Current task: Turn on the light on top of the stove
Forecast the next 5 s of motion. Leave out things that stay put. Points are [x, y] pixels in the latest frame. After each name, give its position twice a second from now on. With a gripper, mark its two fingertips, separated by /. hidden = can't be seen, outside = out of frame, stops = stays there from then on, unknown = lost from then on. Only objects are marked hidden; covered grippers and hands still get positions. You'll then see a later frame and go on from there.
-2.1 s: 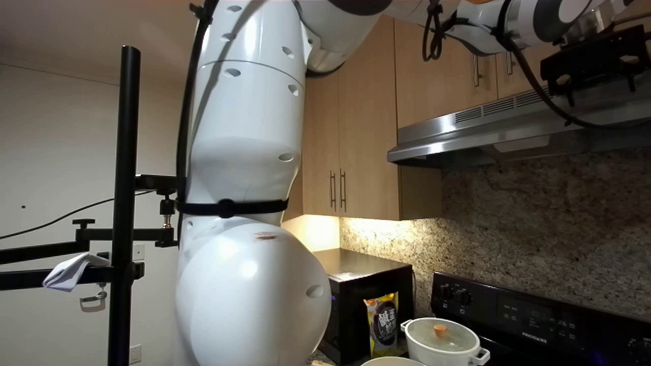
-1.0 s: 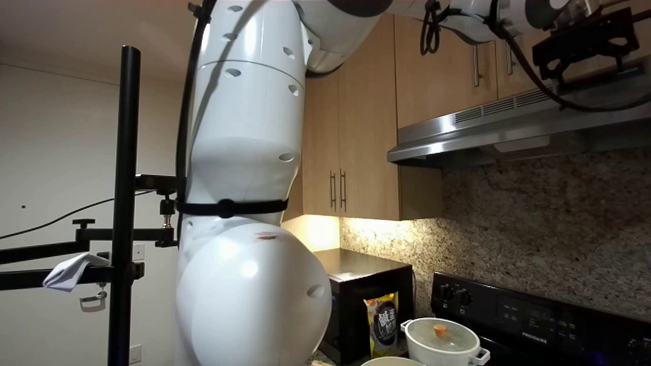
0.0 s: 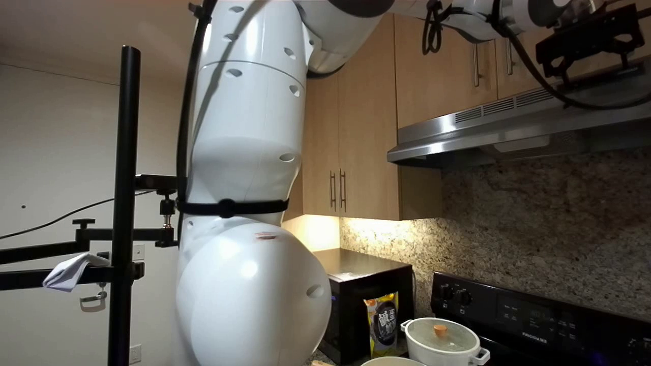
gripper: [624, 67]/[570, 83] [630, 64]/[575, 80] [635, 61]/[579, 78] [640, 61]/[584, 79] [640, 61]/[584, 79] [640, 62]/[584, 79] [638, 63]/[582, 79] [637, 65]/[582, 82] stops

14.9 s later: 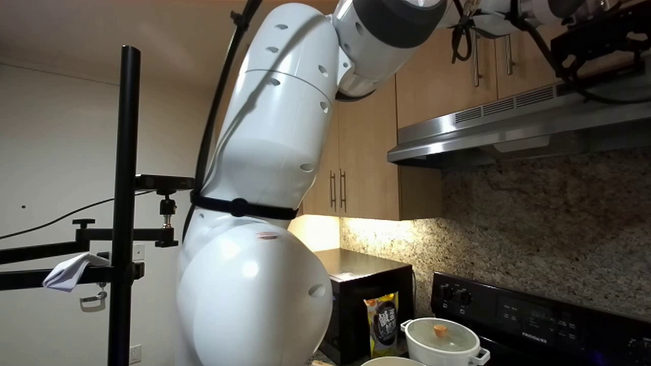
gripper: [636, 69]/[582, 85] [636, 69]/[582, 85] [636, 68]/[581, 84] [635, 67]/[581, 84] [628, 58]/[575, 75] [624, 52]/[572, 70] [623, 48]/[571, 67] [622, 46]/[570, 65] [623, 55]/[571, 73] [625, 64]/[573, 81] [622, 66]/[570, 83]

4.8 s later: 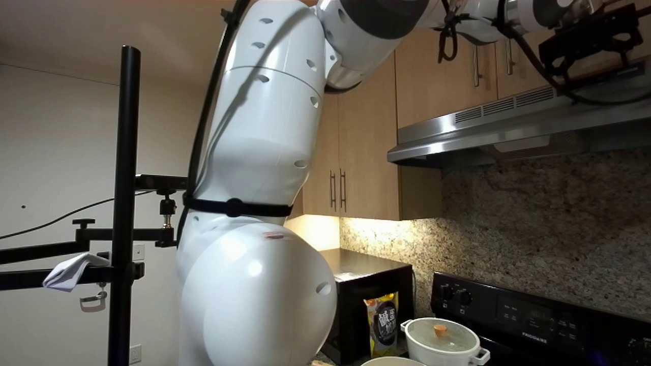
gripper: [624, 65]/[572, 82] [620, 67]/[569, 84] [617, 68]/[566, 84] [616, 68]/[566, 84] [608, 72]/[559, 87] [597, 78]/[550, 92] [597, 79]/[550, 92] [598, 84]/[551, 96] [596, 93]/[549, 104] [597, 90]/[550, 101] [600, 82]/[553, 96]

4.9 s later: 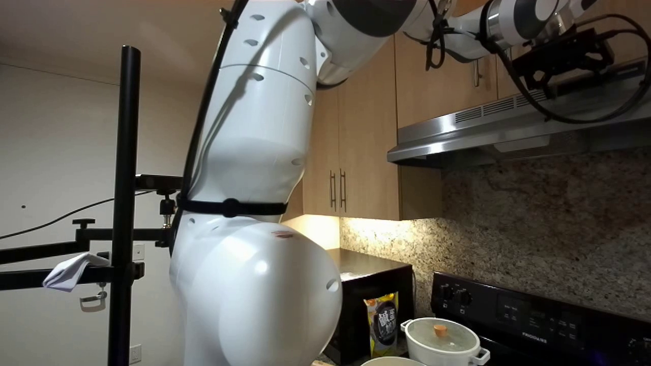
gripper: [599, 83]/[552, 96] [598, 83]/[552, 96] [598, 84]/[551, 97] [599, 88]/[552, 101] [599, 86]/[553, 101] [599, 86]/[553, 101] [600, 56]/[553, 75] [585, 69]/[540, 83] [591, 78]/[545, 91] [594, 81]/[547, 94] [592, 87]/[546, 97]

